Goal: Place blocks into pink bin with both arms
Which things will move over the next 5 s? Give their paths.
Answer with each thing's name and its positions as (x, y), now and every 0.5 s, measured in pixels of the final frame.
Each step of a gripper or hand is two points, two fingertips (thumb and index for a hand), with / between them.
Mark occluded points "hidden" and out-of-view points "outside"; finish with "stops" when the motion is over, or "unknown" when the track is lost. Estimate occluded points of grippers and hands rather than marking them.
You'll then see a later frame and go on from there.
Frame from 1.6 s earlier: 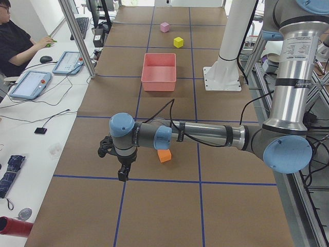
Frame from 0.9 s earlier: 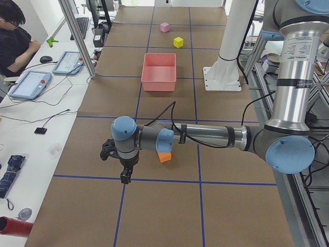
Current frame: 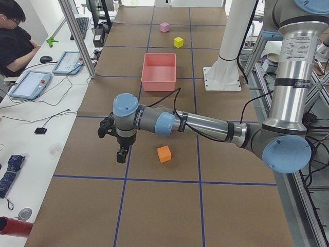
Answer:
purple block: hidden hidden hidden (167, 127) (167, 127) (166, 126) (165, 121) (164, 115) (163, 100) (162, 78) (162, 62)
human hand on the left: (38, 47)/(41, 47) (38, 47)/(41, 47) (38, 47)/(41, 47) (38, 47)/(41, 47) (38, 47)/(41, 47) (38, 47)/(41, 47) (38, 47)/(41, 47) (38, 47)/(41, 47) (37, 46)/(38, 46) (35, 45)/(34, 42) (34, 43)/(31, 40)
robot's left gripper: (124, 161)/(131, 145) (139, 135)/(140, 120) (160, 123)/(157, 111) (168, 126)/(165, 114) (169, 129)/(166, 118) (168, 131)/(165, 120) (166, 128)/(164, 122) (165, 119)/(163, 113) (163, 108)/(161, 101) (159, 82)/(157, 76) (164, 59)/(161, 54)
robot's right gripper: (168, 4)/(168, 0) (168, 3)/(168, 0) (168, 3)/(168, 0) (168, 4)/(168, 0) (168, 4)/(168, 0) (168, 4)/(168, 0) (167, 4)/(168, 1) (163, 3)/outside (160, 6)/(161, 4) (161, 18)/(160, 16) (165, 32)/(163, 28)

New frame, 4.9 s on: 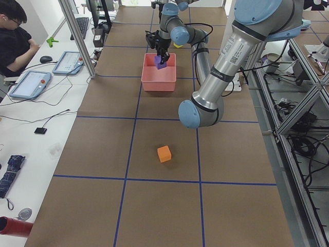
purple block: (160, 62) (164, 60) (168, 57) (171, 56) (171, 57) (172, 57) (168, 60) (161, 66) (158, 67) (156, 68) hidden
yellow block: (178, 42) (178, 42) (178, 42) (178, 42) (178, 42) (178, 42) (178, 42) (178, 42) hidden hidden (159, 48)
robot's left gripper: (162, 64)/(159, 58) (170, 57)/(166, 51) (172, 57)/(169, 52) (172, 58)/(169, 53) (172, 59)/(169, 54) (173, 59)/(170, 54) (173, 59)/(170, 54) (173, 59)/(168, 50) (165, 61)/(161, 51) (155, 81)/(155, 71) (148, 104)/(150, 93)
robot's right gripper: (164, 28)/(161, 25) (170, 39)/(166, 35) (174, 42)/(169, 38) (176, 42)/(171, 38) (178, 43)/(174, 39) (180, 44)/(176, 39) (180, 44)/(176, 40) (178, 42)/(176, 39) (173, 33)/(171, 32) (162, 31)/(162, 31) (158, 45)/(159, 43)

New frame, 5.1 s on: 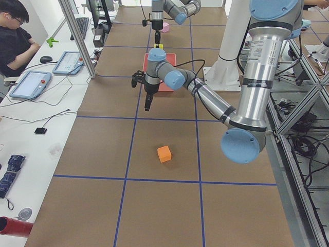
orange block: (164, 154) (164, 154) (164, 154) (164, 154) (164, 154) (164, 154) (164, 154) (164, 150) (157, 126) (150, 101) (149, 83)
yellow block: (159, 48) (158, 57) (158, 65) (158, 68) (157, 72) (156, 78) stops
human hand on the left: (34, 44)/(32, 41) (34, 44)/(32, 41) (33, 43)/(31, 40) (33, 43)/(31, 40) (34, 43)/(34, 42) (34, 42)/(39, 44) stops
robot's left gripper: (147, 111)/(150, 100) (150, 134)/(152, 122) (152, 154)/(152, 140) (155, 157)/(152, 143) (159, 154)/(155, 142) (163, 157)/(159, 144) (164, 159)/(160, 147) (164, 158)/(162, 150) (164, 147)/(161, 138) (151, 108)/(148, 101) (147, 75)/(143, 69)
robot's right gripper: (158, 50)/(159, 48) (157, 62)/(157, 59) (157, 68)/(158, 64) (158, 69)/(158, 66) (158, 69)/(159, 66) (158, 69)/(159, 64) (158, 69)/(159, 64) (158, 68)/(159, 63) (154, 54)/(156, 49) (153, 40)/(153, 35) (157, 30)/(154, 25)

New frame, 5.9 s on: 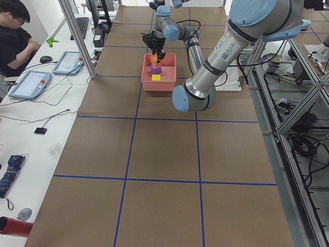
orange block: (157, 60) (158, 61) (160, 62) (161, 63) (161, 63) (161, 63) (164, 68) (167, 73) (167, 74) (167, 74) hidden
pink block: hidden hidden hidden hidden hidden hidden hidden (158, 21) (157, 29) (157, 40) (161, 51)
robot's left gripper: (158, 63)/(154, 58) (161, 64)/(157, 59) (163, 65)/(159, 60) (163, 66)/(159, 61) (163, 66)/(159, 61) (163, 66)/(159, 61) (163, 65)/(159, 58) (165, 62)/(160, 53) (154, 73)/(153, 65) (136, 99)/(141, 89) (130, 119)/(137, 108)
robot's right gripper: (165, 23)/(160, 19) (166, 25)/(161, 22) (166, 26)/(161, 22) (167, 26)/(162, 23) (168, 27)/(163, 24) (168, 29)/(163, 26) (166, 30)/(162, 28) (161, 24)/(159, 22) (155, 22)/(154, 21) (155, 39)/(156, 38) (162, 52)/(162, 50)

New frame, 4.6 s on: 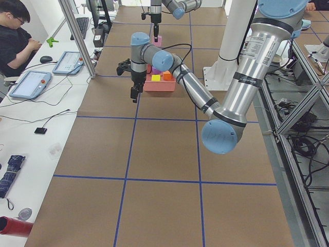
pink block: (157, 41) (162, 53) (165, 61) (168, 64) stops
robot's left gripper: (135, 102)/(141, 93) (130, 120)/(137, 109) (130, 126)/(136, 115) (125, 131)/(134, 120) (116, 160)/(126, 145) (120, 181)/(130, 164) (127, 188)/(135, 170) (128, 188)/(135, 170) (127, 184)/(134, 166) stops
robot's right gripper: (156, 42)/(157, 40) (162, 53)/(163, 50) (163, 53)/(164, 50) (158, 42)/(160, 37) (155, 22)/(153, 16) (157, 7)/(155, 3) (162, 6)/(161, 3) stops

